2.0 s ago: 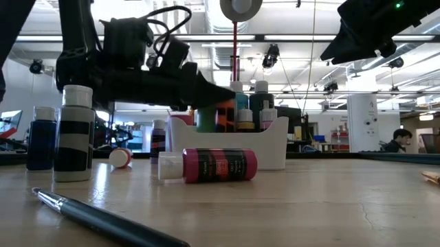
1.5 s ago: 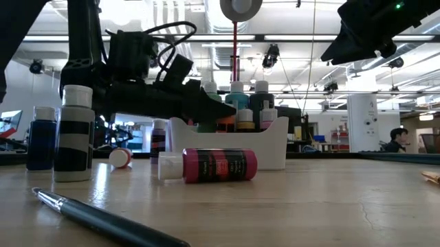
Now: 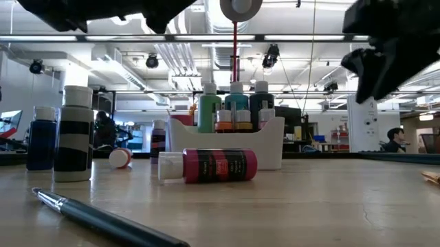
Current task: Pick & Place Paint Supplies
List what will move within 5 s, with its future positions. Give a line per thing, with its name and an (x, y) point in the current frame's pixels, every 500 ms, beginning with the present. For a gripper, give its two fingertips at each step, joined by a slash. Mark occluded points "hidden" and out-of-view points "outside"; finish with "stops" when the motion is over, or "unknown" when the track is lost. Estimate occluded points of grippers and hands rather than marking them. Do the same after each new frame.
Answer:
black-handled paintbrush: (434, 178) (434, 178) (434, 178) (436, 177) (431, 181) (428, 186) (420, 186) (384, 178) hidden hidden hidden
robot's left gripper: outside (194, 11)/outside (194, 11)/outside (194, 11)/outside (194, 12)/outside (194, 12)/outside (194, 12)/outside (194, 14)/outside (198, 24)/(197, 3) (228, 9)/outside (261, 8)/outside
robot's right gripper: (373, 100)/(358, 102) (423, 143)/(390, 144) outside/(414, 173) outside/(418, 178) (438, 176)/(428, 176) outside/(423, 177) outside/(430, 179) (436, 168)/(436, 168) (335, 63)/(335, 63) outside outside

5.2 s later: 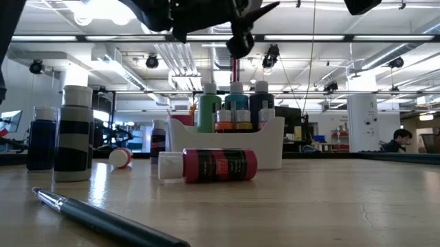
black-handled paintbrush: hidden hidden hidden (247, 14) (221, 25) (197, 43) (173, 61) (180, 84) (186, 104) (186, 116) (186, 121)
robot's left gripper: (271, 3)/outside (281, 9)/outside outside outside outside (185, 7)/(185, 7) (174, 37)/(174, 37) (187, 67)/(187, 67) (188, 87)/(188, 87) (188, 99)/(188, 99) (187, 105)/(187, 104)
robot's right gripper: outside outside outside outside (322, 8)/(324, 5) (341, 31)/(347, 31) (343, 42)/(351, 42) (342, 43)/(351, 43) stops

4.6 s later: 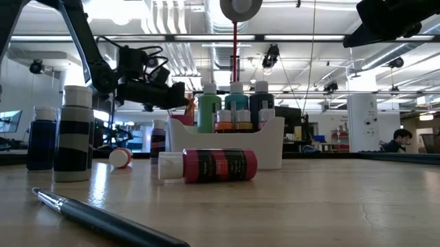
robot's left gripper: (187, 101)/(188, 101) (187, 104)/(188, 104) (187, 98)/(191, 97) (179, 37)/(181, 34) outside (141, 61)/(142, 61) (129, 102)/(132, 102) (127, 116)/(132, 116) (143, 96)/(148, 93) (152, 93)/(160, 90) (154, 108)/(163, 105)
robot's right gripper: (344, 45)/(349, 44) (345, 45)/(348, 44) (344, 45)/(349, 44) (342, 45)/(350, 45) (338, 39)/(346, 39) stops

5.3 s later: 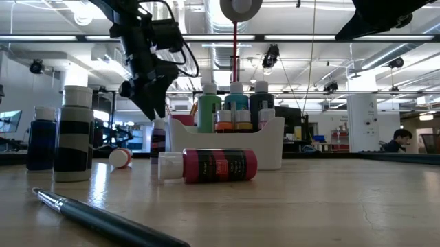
purple paint bottle: (159, 141) (159, 141) (159, 141) (159, 141) (165, 100) (178, 65) (185, 81) (189, 110) (192, 139) stops
robot's left gripper: (152, 118)/(160, 115) (156, 123)/(164, 120) (154, 129)/(162, 127) (156, 128)/(160, 127) (157, 96)/(160, 94) (174, 43)/(175, 36) (183, 79)/(184, 76) (189, 108)/(190, 108) (190, 116)/(192, 117) (188, 118)/(191, 119) (180, 106)/(184, 106)

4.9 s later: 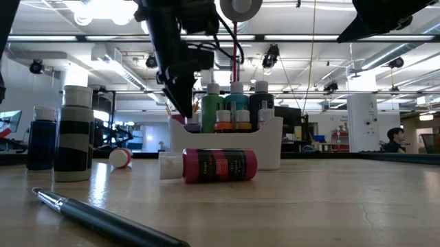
dark blue paint bottle: (42, 139) (42, 139) (42, 139) (42, 139) (42, 139) (42, 139) (42, 139) (43, 139) (42, 139) (72, 123) (121, 95)
robot's left gripper: (182, 114)/(186, 115) (150, 73)/(151, 68) (103, 70)/(107, 63) (68, 75)/(72, 64) (46, 69)/(49, 55) (31, 86)/(34, 75) (38, 93)/(43, 88) (42, 104)/(47, 104) (40, 117)/(44, 119) (43, 118)/(46, 120) (77, 89)/(78, 86)

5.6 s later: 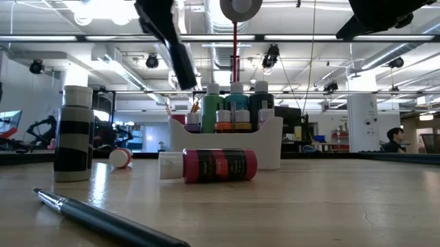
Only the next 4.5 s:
dark blue paint bottle: (180, 61) (189, 87) (198, 112) (206, 138) stops
robot's left gripper: (171, 48)/(171, 43) (190, 92)/(191, 90) (198, 113)/(198, 113) (199, 119)/(201, 119) (193, 102)/(196, 99) (197, 53)/(201, 47) (179, 32)/(181, 19) (166, 39)/(168, 26) (158, 60)/(159, 49) (125, 91)/(113, 94)
robot's right gripper: (337, 36)/(341, 36) (336, 41)/(342, 40) (336, 42)/(343, 41) (336, 43)/(343, 42) (337, 43)/(342, 43) (337, 43)/(342, 43) (336, 40)/(339, 40) (338, 26)/(340, 26) (334, 33)/(337, 33) (333, 33)/(338, 33)

